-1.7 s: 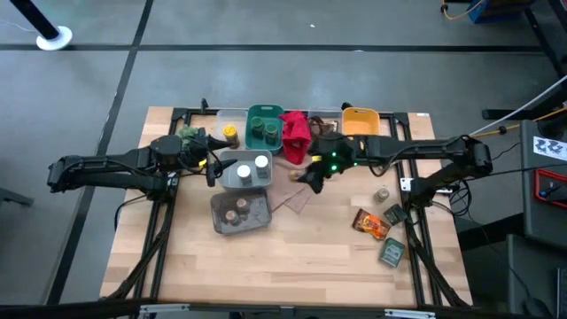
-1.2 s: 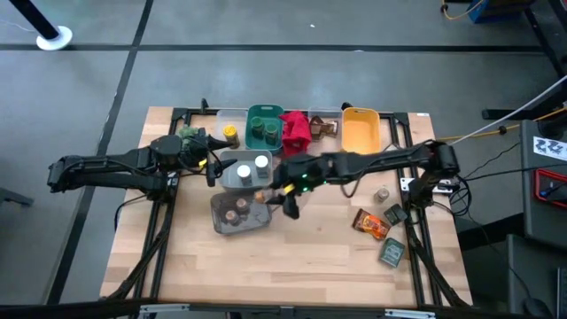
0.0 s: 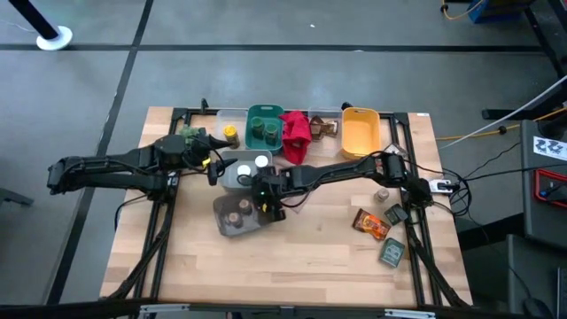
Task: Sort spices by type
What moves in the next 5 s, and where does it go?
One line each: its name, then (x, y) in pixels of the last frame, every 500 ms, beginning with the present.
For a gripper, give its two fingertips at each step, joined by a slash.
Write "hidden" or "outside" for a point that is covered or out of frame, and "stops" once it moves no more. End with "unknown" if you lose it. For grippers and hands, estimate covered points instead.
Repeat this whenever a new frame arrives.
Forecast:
robot's left gripper: (233, 144)/(238, 159) (233, 144)/(238, 159) (233, 144)/(238, 159) (233, 144)/(238, 159) (232, 153)/(233, 168) (234, 161)/(234, 176) stops
robot's right gripper: (263, 202)/(261, 192) (265, 202)/(263, 191) (263, 204)/(260, 192) (262, 204)/(258, 189) (271, 196)/(268, 180) (301, 210)/(305, 194) (331, 236)/(338, 221) (369, 236)/(375, 222) (375, 235)/(381, 221) (377, 238)/(380, 231) (355, 229)/(356, 227)

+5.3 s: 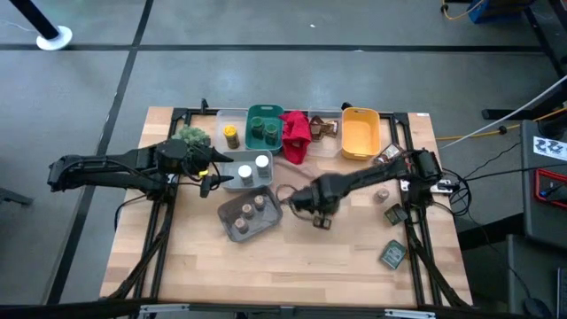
robot's right gripper: (328, 206)/(328, 204) (318, 157)/(319, 155) (316, 132)/(317, 131) (313, 132)/(315, 129) (313, 134)/(317, 128) (333, 133)/(337, 128) (365, 146)/(370, 141) (378, 156)/(383, 151) (381, 165)/(386, 161) stops

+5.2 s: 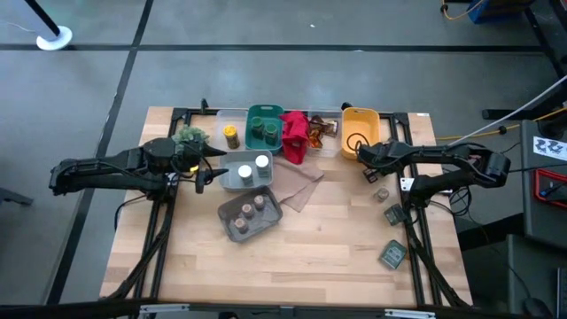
orange and brown spice packet: hidden hidden hidden hidden hidden (291, 166) (291, 166) (291, 163) (288, 154) (297, 146) (319, 134)
robot's left gripper: (227, 154)/(229, 169) (227, 154)/(229, 169) (227, 154)/(229, 169) (229, 150)/(231, 166) (244, 142)/(246, 158) (261, 138)/(261, 155) (284, 145)/(280, 162) (294, 158)/(289, 172) (292, 161)/(291, 162) (294, 148)/(294, 149) (324, 135)/(324, 136)
robot's right gripper: (386, 167)/(388, 166) (377, 169)/(378, 169) (367, 183)/(368, 183) (340, 179)/(340, 179) (307, 166)/(307, 166) (298, 174)/(298, 174) (298, 174)/(298, 174) (297, 170)/(297, 169) (297, 161)/(297, 159) (310, 158)/(312, 147) (337, 145)/(342, 134)

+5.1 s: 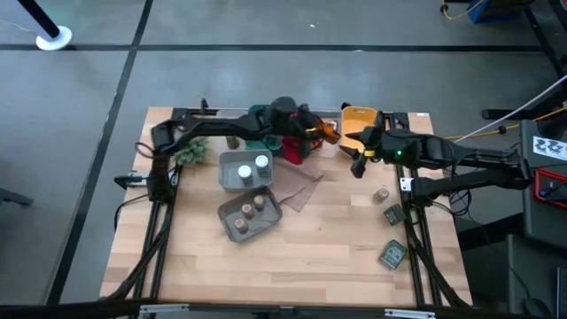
robot's left gripper: (328, 135)/(328, 136) (327, 139)/(328, 139) (323, 139)/(324, 143) (324, 133)/(326, 140) (318, 136)/(318, 143) (299, 139)/(299, 146) (296, 145)/(296, 152) stops
robot's right gripper: (340, 146)/(345, 135) (347, 155)/(353, 146) (346, 159)/(351, 149) (345, 170)/(348, 160) (363, 181)/(368, 173) (375, 189)/(381, 180) (380, 195)/(384, 186) stops

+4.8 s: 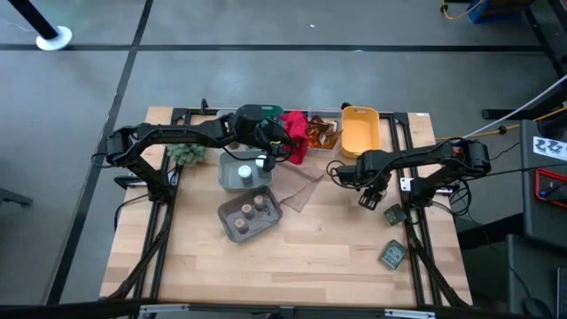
small brown-lidded spice jar: (381, 195) (383, 197) (385, 199) (387, 201) (387, 202) (388, 203) (389, 204) (390, 206) (391, 208) stops
robot's left gripper: (297, 145)/(296, 152) (297, 147)/(296, 155) (290, 144)/(289, 152) (285, 143)/(284, 151) (267, 140)/(266, 148) (259, 140)/(260, 148) (259, 141)/(259, 149) (259, 141)/(260, 149) (259, 142)/(259, 149) (253, 141)/(253, 149) (238, 144)/(240, 151)
robot's right gripper: (377, 195)/(382, 186) (381, 199)/(385, 190) (381, 202)/(385, 193) (383, 205)/(388, 196) (386, 206)/(390, 197) (386, 207)/(390, 198) (386, 208)/(391, 199) (386, 210)/(391, 202) stops

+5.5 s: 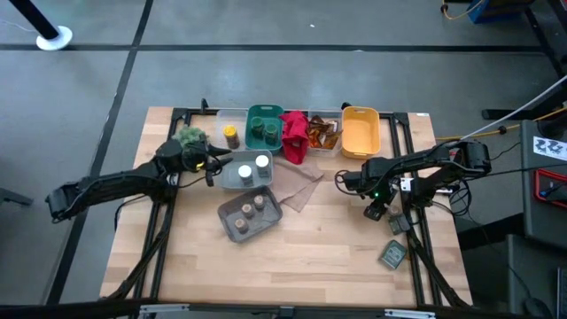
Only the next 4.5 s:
robot's left gripper: (232, 152)/(233, 158) (231, 160)/(232, 166) (229, 164)/(231, 170) stops

